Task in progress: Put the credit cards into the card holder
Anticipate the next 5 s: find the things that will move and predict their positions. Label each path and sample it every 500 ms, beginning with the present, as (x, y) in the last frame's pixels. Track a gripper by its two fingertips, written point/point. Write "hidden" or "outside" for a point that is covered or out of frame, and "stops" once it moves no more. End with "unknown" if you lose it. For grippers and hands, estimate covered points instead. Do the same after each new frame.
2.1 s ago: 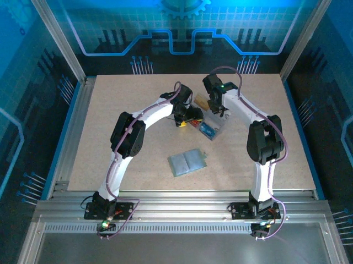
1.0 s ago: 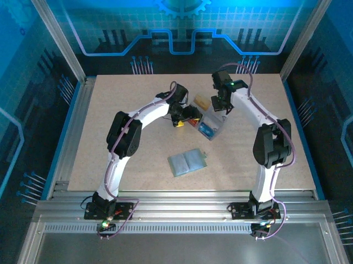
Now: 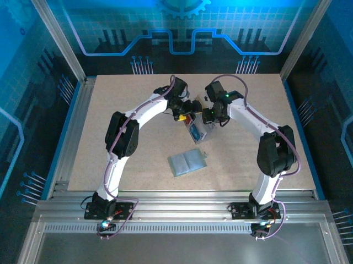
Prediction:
robot's right gripper: (207, 121)/(214, 120) (208, 121)/(212, 120) (205, 119)/(210, 119) (202, 120)/(207, 120) (204, 119)/(207, 119) (203, 117)/(209, 117) (201, 119)/(207, 119) stops

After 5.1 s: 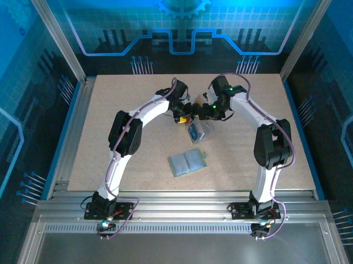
white credit card: (204, 124) (204, 123) (205, 122) (205, 121) (206, 120) (207, 119) (208, 118) (212, 115) (216, 111) (213, 122) (199, 147)
robot's left gripper: (186, 121)/(199, 116) (186, 121)/(199, 116) (186, 121)/(199, 116) (186, 121)/(199, 116) (186, 121)/(199, 116) (186, 121)/(199, 116) (186, 121)/(199, 116) (186, 121)/(199, 116) (182, 114)/(194, 108) (166, 130)/(179, 125) (167, 159)/(179, 157)
robot's right gripper: (200, 119)/(206, 119) (200, 118)/(205, 118) (200, 117)/(204, 117) (201, 116)/(204, 116) (204, 115)/(205, 115) (204, 114)/(206, 114) (208, 113)/(209, 113) (213, 111)/(213, 111) (216, 105)/(216, 105) (214, 119)/(214, 119) (198, 148)/(198, 148)

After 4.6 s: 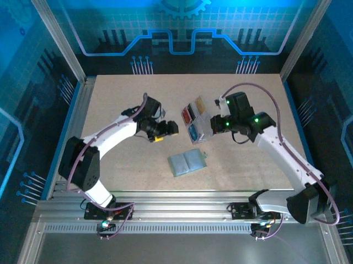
white credit card: (212, 125) (195, 152) (192, 152) (189, 152) (186, 152) (185, 153) (184, 154) (185, 156) (185, 160) stops
robot's left gripper: (163, 138)/(177, 133) (168, 160)/(179, 159) (168, 163)/(177, 161) stops
robot's right gripper: (212, 123)/(212, 123) (198, 151)/(198, 151) (191, 148)/(191, 148) (189, 150)/(189, 150) (188, 150)/(188, 150) (186, 150)/(186, 150) (187, 150)/(187, 150) (187, 153)/(187, 153) (189, 157)/(189, 157) (190, 160)/(190, 160) (188, 161)/(188, 161)

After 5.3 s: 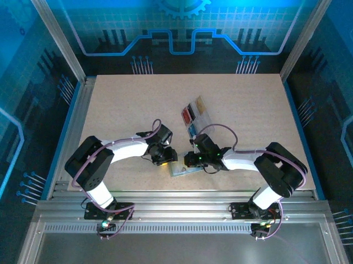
robot's right gripper: (185, 161)/(185, 161) (182, 163)/(182, 163) (182, 166)/(187, 166) (184, 166)/(187, 165) (187, 166)/(187, 166) (185, 166)/(186, 165) (190, 158)/(195, 156) (191, 161)/(193, 161) (193, 161)/(193, 161) (190, 159)/(190, 159) (189, 160)/(191, 159)

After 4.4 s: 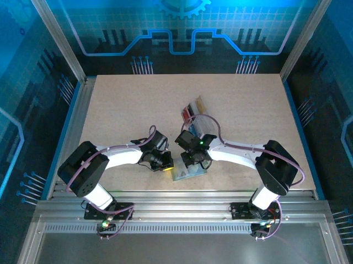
white credit card: (207, 123) (207, 123) (207, 123) (207, 123) (207, 123) (207, 123) (207, 125) (207, 123) (204, 126) (200, 156) (192, 157)
robot's left gripper: (172, 167)/(172, 167) (172, 167)/(173, 167) (172, 167)/(173, 167) (172, 167)/(173, 167) (162, 157)/(165, 155) (162, 155)/(166, 153) (162, 156)/(167, 153) (162, 156)/(166, 153) (161, 163)/(169, 161) (168, 166)/(177, 166) (168, 167)/(176, 167)
robot's right gripper: (191, 159)/(191, 159) (189, 160)/(190, 160) (184, 161)/(188, 160) (178, 166)/(184, 164) (175, 164)/(183, 161) (201, 123)/(210, 120) (204, 124)/(206, 122) (207, 117)/(207, 117) (206, 121)/(206, 121) (201, 156)/(201, 156) (193, 156)/(193, 156)

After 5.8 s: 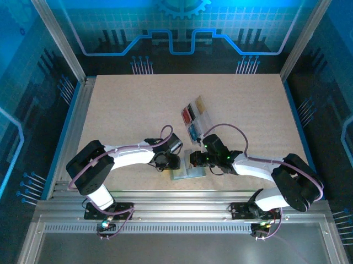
white credit card: (189, 160) (190, 159) (189, 160) (188, 160) (187, 160) (187, 161) (187, 162) (185, 165) (185, 167) stops
robot's right gripper: (190, 158)/(190, 158) (191, 158)/(191, 158) (190, 158)/(190, 158) (189, 159)/(189, 159) (189, 159)/(189, 159) (189, 159)/(189, 159) (188, 161)/(188, 161) (187, 164)/(187, 164) (188, 166)/(188, 166) stops

